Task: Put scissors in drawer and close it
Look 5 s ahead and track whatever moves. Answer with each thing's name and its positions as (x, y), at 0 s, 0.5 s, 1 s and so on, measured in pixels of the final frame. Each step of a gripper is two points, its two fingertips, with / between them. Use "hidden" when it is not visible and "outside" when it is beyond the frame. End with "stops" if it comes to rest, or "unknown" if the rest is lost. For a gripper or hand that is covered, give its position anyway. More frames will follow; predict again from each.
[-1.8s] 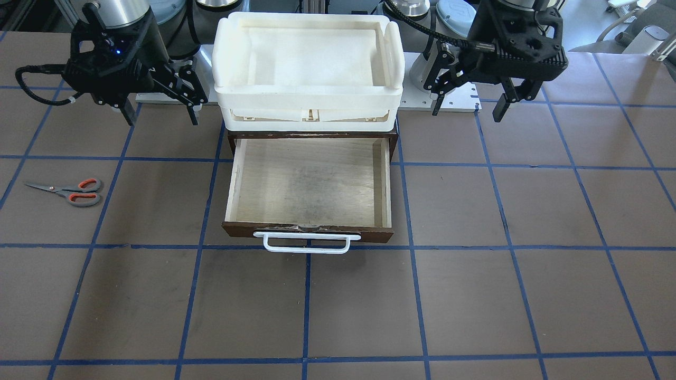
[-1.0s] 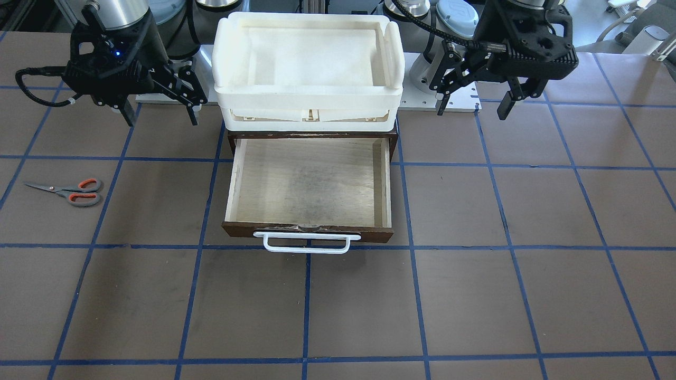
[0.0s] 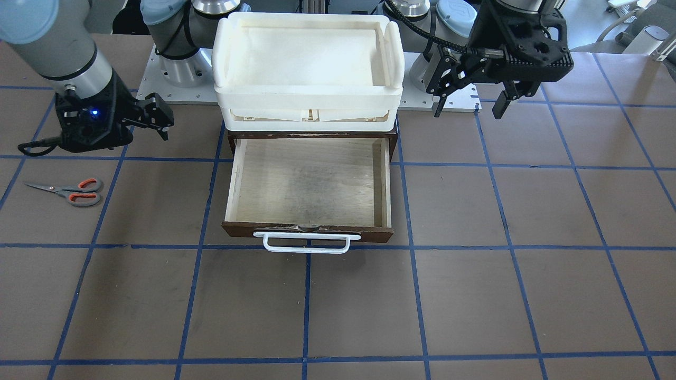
robot's right gripper: (162, 124)/(112, 131) (98, 118)/(54, 134) (63, 122)/(22, 144) (53, 129)/(23, 157) (57, 132)/(41, 165) (57, 137)/(44, 169) (58, 142)/(44, 173) (60, 143)/(47, 173) (63, 145)/(50, 174) stops

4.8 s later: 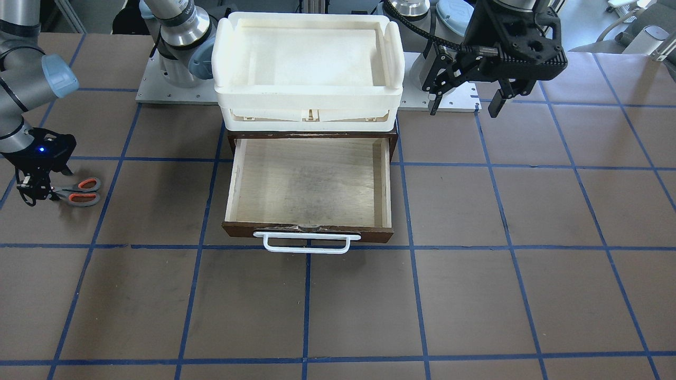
scissors with orange and grey handles: (71, 192) (71, 192) (71, 192) (71, 192) (71, 192) (71, 192) (68, 192) (64, 191) (59, 190) (48, 191) (35, 193)
robot's right gripper: (64, 148)/(53, 171) (62, 149)/(53, 170) (62, 150)/(52, 170) (60, 149)/(50, 169) (59, 151)/(50, 169) (62, 152)/(53, 171) (62, 153)/(54, 170) (60, 157)/(55, 167) (51, 158)/(46, 168) (31, 159)/(25, 170) (17, 167)/(12, 180)

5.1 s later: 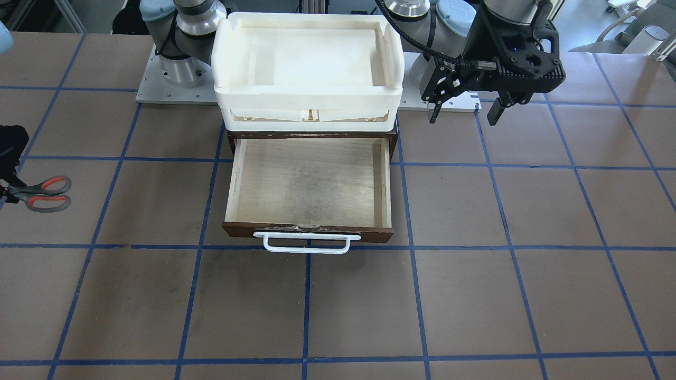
scissors with orange and grey handles: (34, 193) (114, 187) (195, 180) (260, 176) (286, 179) (311, 182) (324, 187) (324, 193) stops
robot's left gripper: (490, 116)/(434, 115) (490, 116)/(434, 116) (490, 114)/(434, 114) (490, 113)/(434, 112) (490, 111)/(434, 111) (490, 111)/(434, 111) (490, 110)/(433, 110) (488, 111)/(432, 111) (488, 112)/(432, 112) (485, 124)/(429, 122) (466, 153)/(410, 149)
robot's right gripper: (18, 168)/(13, 181) (65, 170)/(59, 185) (172, 166)/(167, 179) (247, 161)/(244, 174) (286, 164)/(285, 176) (303, 167)/(303, 179) (309, 168)/(309, 179) (309, 158)/(308, 187) (304, 155)/(301, 193) (288, 150)/(271, 187) (231, 125)/(191, 156)

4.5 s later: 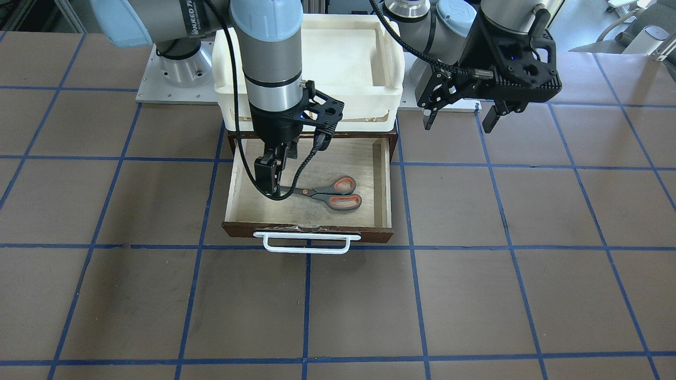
robot's left gripper: (484, 124)/(429, 123) (465, 153)/(409, 150) (438, 188)/(382, 182) (412, 240)/(357, 231) (400, 280)/(350, 273) (388, 296)/(344, 290) (364, 286)/(322, 280) (358, 270)/(317, 264) (358, 260)/(317, 253) (358, 251)/(317, 245) (361, 243)/(320, 237)
robot's right gripper: (287, 150)/(271, 187) (231, 125)/(190, 156) (178, 98)/(121, 113) (180, 99)/(122, 100) (180, 109)/(122, 108) (181, 111)/(124, 109) (178, 111)/(121, 110) (178, 111)/(121, 109) (178, 111)/(121, 110) stops

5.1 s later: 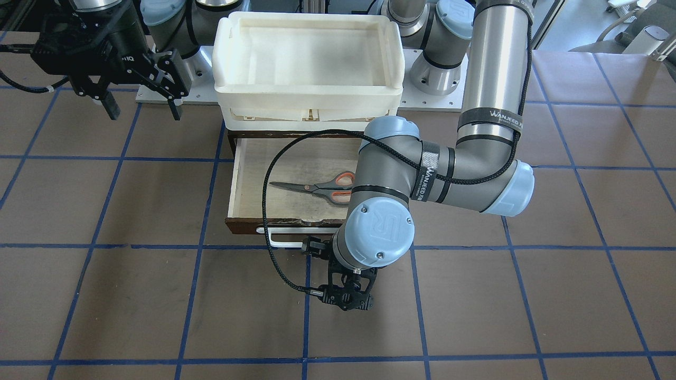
scissors with orange and grey handles: (325, 189) (327, 184) (328, 179) (330, 173) (331, 167) (331, 161) (332, 155) (332, 150) (332, 144) (333, 140) hidden
wooden drawer with white handle: (309, 186) (311, 182) (312, 178) (314, 173) (315, 168) (315, 163) (315, 158) (315, 154) (315, 150) (314, 146) (313, 141)
robot's left gripper: (362, 243)/(321, 236) (365, 238)/(323, 232) (369, 230)/(328, 224) (373, 223)/(331, 217) (375, 213)/(334, 207) (379, 205)/(337, 199) (381, 199)/(340, 193) (383, 192)/(342, 187) (384, 182)/(343, 176) (386, 172)/(346, 166) (388, 161)/(348, 155)

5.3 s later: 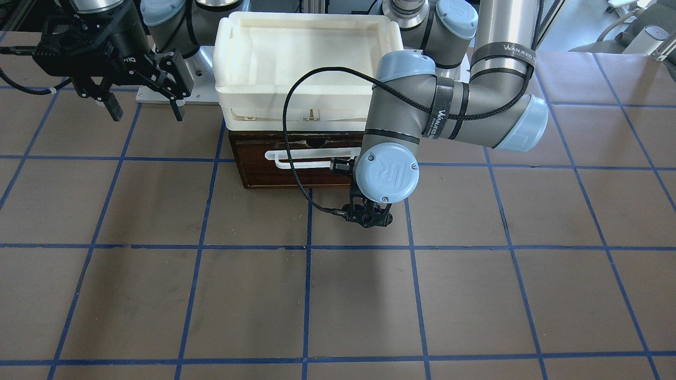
robot's left gripper: (389, 155)/(349, 150) (390, 149)/(350, 143) (390, 146)/(351, 141) (399, 147)/(358, 142) (440, 164)/(393, 160) (491, 181)/(436, 180) (490, 154)/(433, 152) (489, 143)/(432, 140) (490, 138)/(433, 137) (486, 135)/(432, 135) (485, 127)/(430, 127)

